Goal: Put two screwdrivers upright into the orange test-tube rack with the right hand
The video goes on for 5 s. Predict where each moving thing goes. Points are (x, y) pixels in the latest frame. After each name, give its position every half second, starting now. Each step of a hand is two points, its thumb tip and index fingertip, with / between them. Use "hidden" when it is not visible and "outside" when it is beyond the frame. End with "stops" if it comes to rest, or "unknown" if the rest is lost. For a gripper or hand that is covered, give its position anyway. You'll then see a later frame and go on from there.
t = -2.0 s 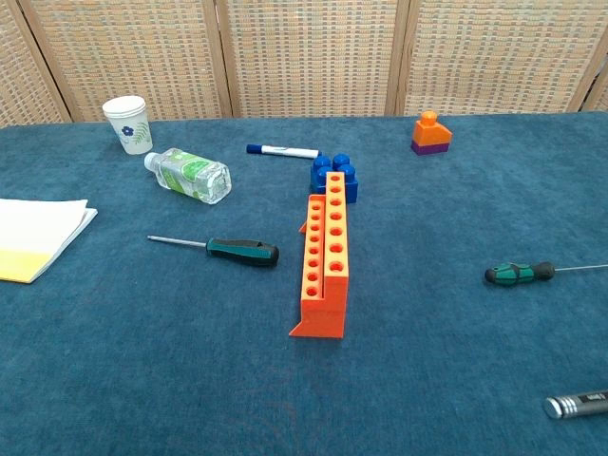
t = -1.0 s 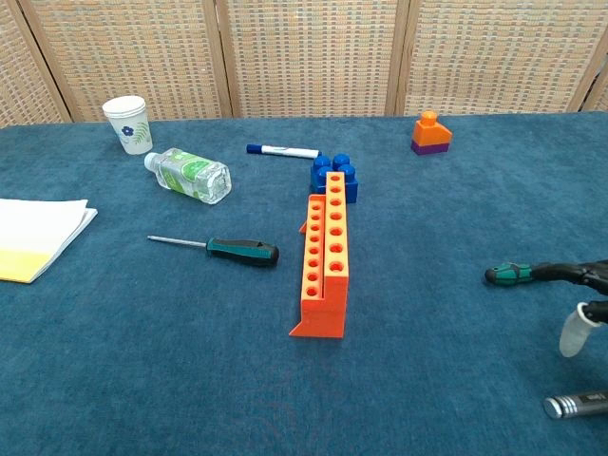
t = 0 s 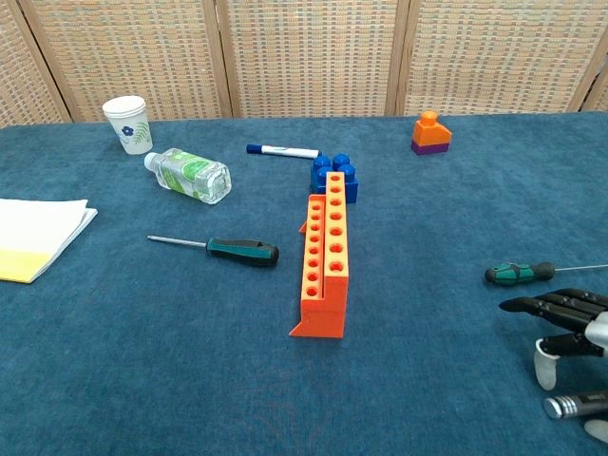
grey metal-handled screwdriver: (599, 402) (600, 399) (576, 282) (514, 154) (429, 115) (368, 141) (342, 149) (328, 156) (321, 166) (317, 170) (319, 187)
right robot hand: (587, 427)/(547, 387) (582, 418)/(566, 391) (565, 293)/(553, 267) (510, 134)/(500, 111) (422, 74)/(415, 56) (355, 95)/(350, 78) (325, 105)/(323, 89) (310, 111)/(310, 94) (302, 124)/(302, 103) (297, 126)/(299, 106) (298, 144)/(300, 121)

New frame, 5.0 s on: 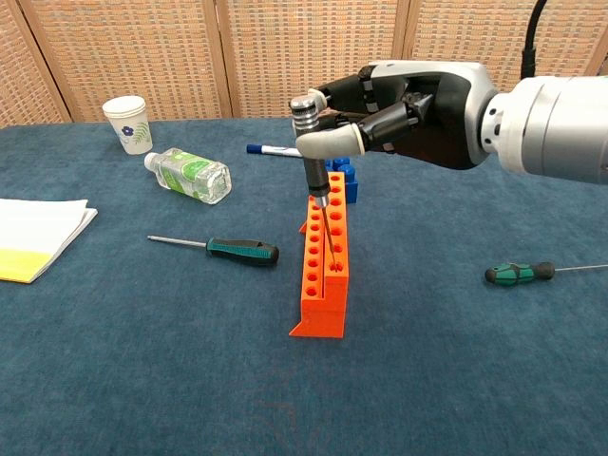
grey metal-handled screwdriver: (319, 187) (330, 220) (329, 235) (333, 243) (334, 248) (334, 251) (332, 256) stops
right robot hand: (298, 144)/(300, 121) (310, 182)/(311, 154) (311, 203)/(312, 172) (318, 214)/(317, 182) (320, 223)/(319, 190) (320, 230)/(318, 195) (319, 233)/(293, 192) (326, 190)/(293, 126) (357, 179)/(302, 90) (451, 198)/(384, 102) (542, 223)/(487, 149)

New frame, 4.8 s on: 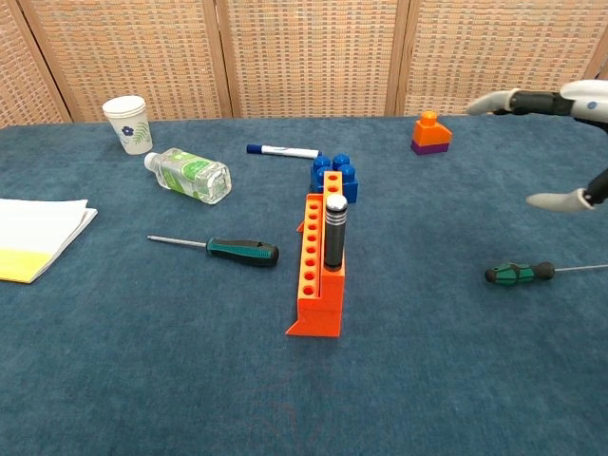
green and black screwdriver: (548, 272) (548, 272) (548, 272) (548, 272) (548, 272) (547, 271) (545, 268) (526, 227) (482, 146) (411, 121) (350, 101)
right robot hand: (528, 199)/(468, 110) (561, 257)/(514, 208) (538, 281)/(504, 244) (521, 288)/(495, 255) (513, 290)/(492, 262) (513, 287)/(496, 265) (509, 283)/(498, 262) (504, 228)/(494, 200) (468, 135)/(462, 103) (396, 97)/(394, 64) (333, 66)/(335, 33)

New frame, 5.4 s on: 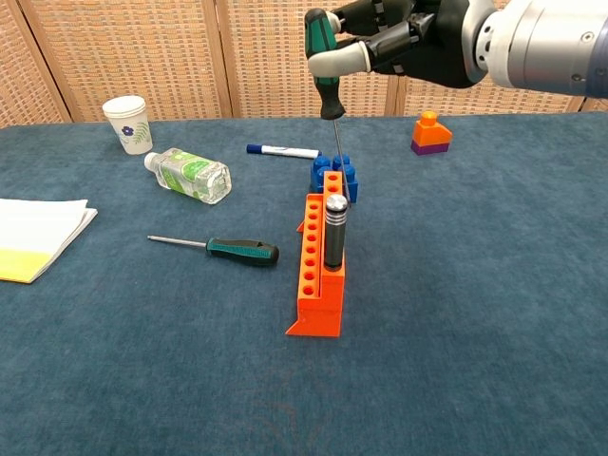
green and black screwdriver: (332, 105) (315, 105) (303, 114) (303, 121) (310, 136) (319, 157) (329, 183) (332, 199) (332, 207) (335, 208) (343, 209)
right robot hand: (311, 66)/(314, 33) (294, 68)/(297, 36) (280, 78)/(284, 46) (279, 86)/(283, 54) (287, 101)/(290, 69) (301, 125)/(303, 92) (315, 155)/(314, 121) (320, 174)/(318, 141) (318, 185)/(316, 151) (316, 190)/(309, 165) (320, 183)/(304, 168)

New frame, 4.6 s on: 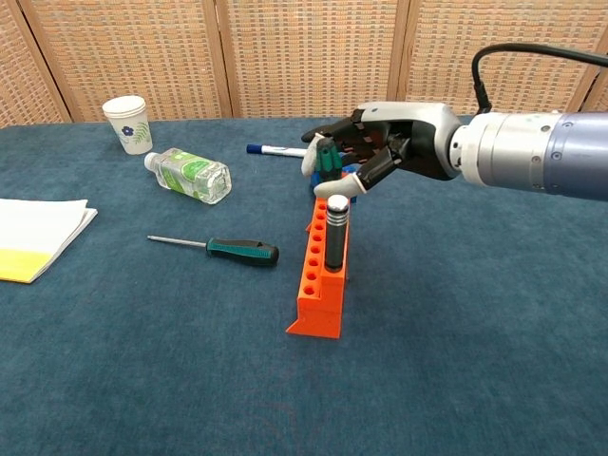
green and black screwdriver: (337, 206) (345, 209) (350, 211) (350, 211) (350, 211) (350, 211) (350, 211) (347, 210) stops
right robot hand: (316, 190)/(306, 173) (320, 182)/(303, 167) (329, 166)/(302, 147) (371, 161)/(325, 103) (422, 178)/(361, 78) (411, 180)/(359, 85) (396, 175)/(348, 83) (377, 169)/(331, 76) (368, 162)/(323, 69) (413, 151)/(358, 48) outside

